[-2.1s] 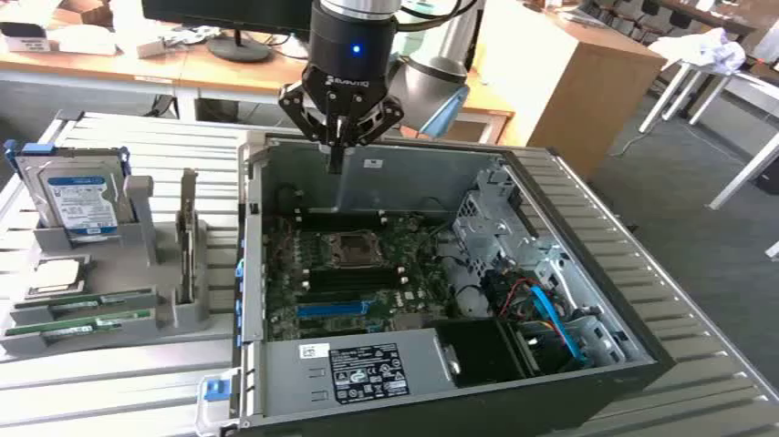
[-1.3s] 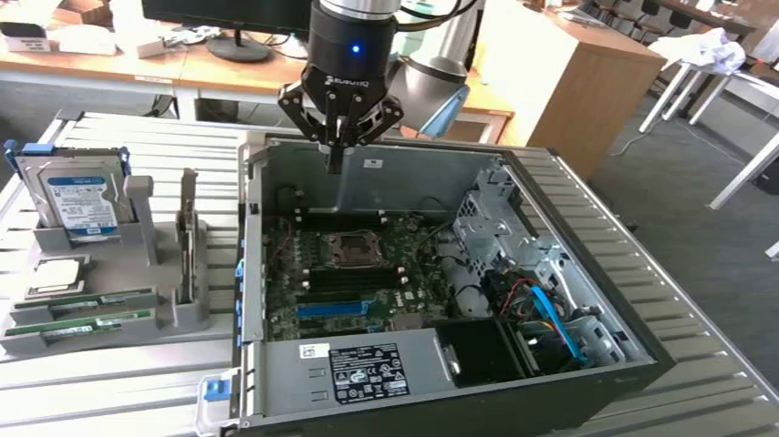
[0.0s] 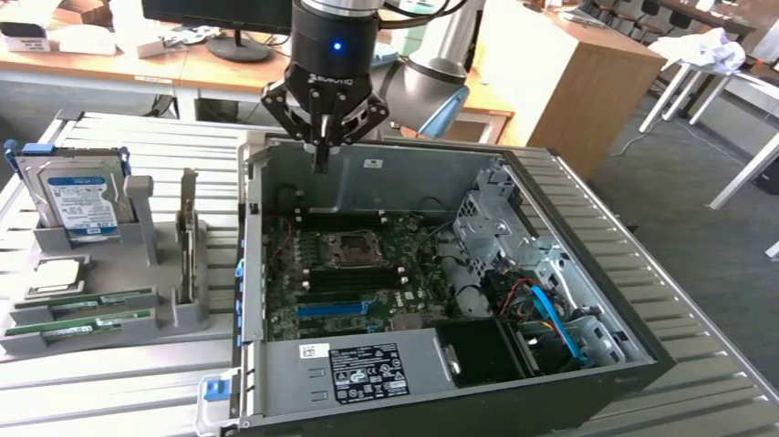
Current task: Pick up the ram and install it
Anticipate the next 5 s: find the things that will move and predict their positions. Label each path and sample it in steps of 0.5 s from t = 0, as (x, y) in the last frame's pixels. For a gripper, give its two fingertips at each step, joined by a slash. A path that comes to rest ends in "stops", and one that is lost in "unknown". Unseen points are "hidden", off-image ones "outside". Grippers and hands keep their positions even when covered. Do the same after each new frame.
gripper: (320, 169)/(319, 169) (315, 169)/(315, 169) (312, 168)/(312, 168) (308, 168)/(308, 168) (304, 168)/(304, 168) (301, 168)/(301, 168) (297, 168)/(297, 168) (294, 168)/(293, 168) (289, 167)/(289, 167) (286, 167)/(285, 167) (282, 167)/(282, 167)

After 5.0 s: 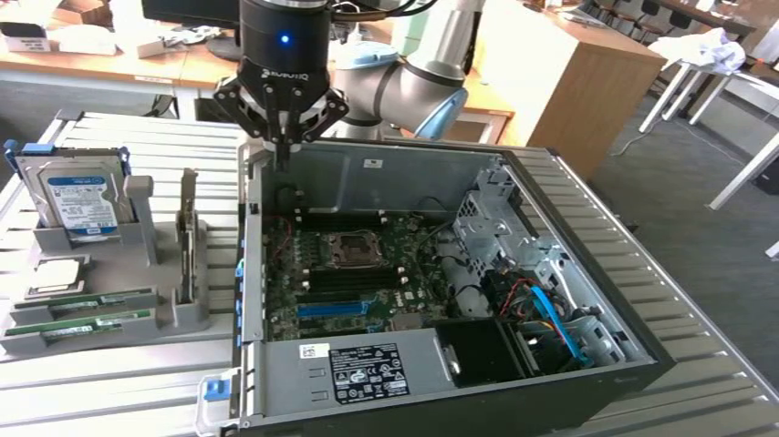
gripper: (282, 167)/(282, 167) (278, 167)/(278, 167) (274, 167)/(274, 167) (270, 167)/(270, 167) (266, 166)/(266, 166) (262, 166)/(262, 166) (257, 166)/(257, 166) (253, 166)/(253, 166) (250, 166)/(250, 166) (246, 166)/(246, 166) (241, 165)/(241, 165)

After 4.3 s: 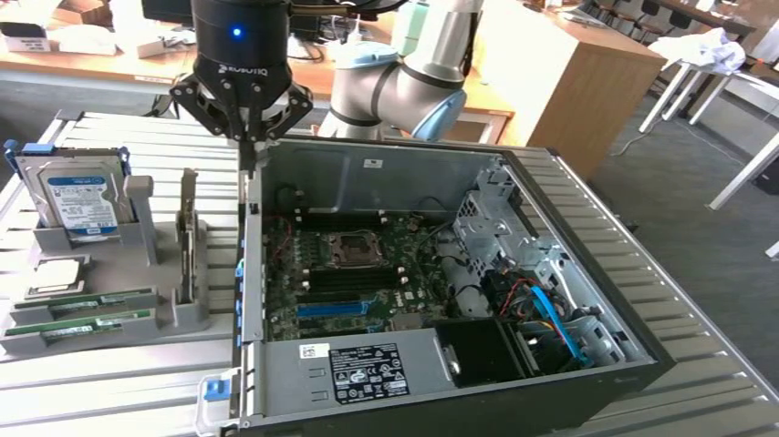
gripper: (248, 166)/(248, 166) (243, 165)/(243, 165) (238, 165)/(238, 165) (233, 165)/(233, 165) (227, 165)/(227, 165) (221, 164)/(221, 164) (214, 164)/(214, 164) (207, 164)/(207, 164) (200, 163)/(200, 163) (192, 163)/(192, 163) (184, 163)/(183, 163)

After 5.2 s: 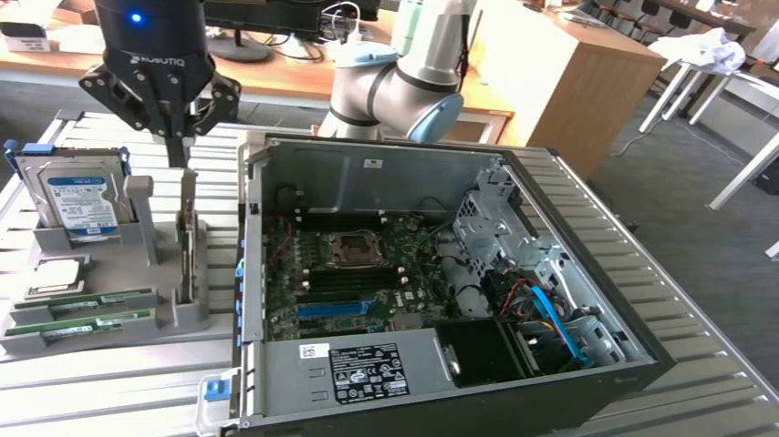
gripper: (180, 163)/(179, 163) (170, 162)/(170, 162) (161, 162)/(161, 162) (153, 161)/(153, 161) (143, 161)/(143, 161) (137, 161)/(137, 161) (137, 161)/(137, 160) (136, 162)/(136, 162) (136, 164)/(135, 164) stops

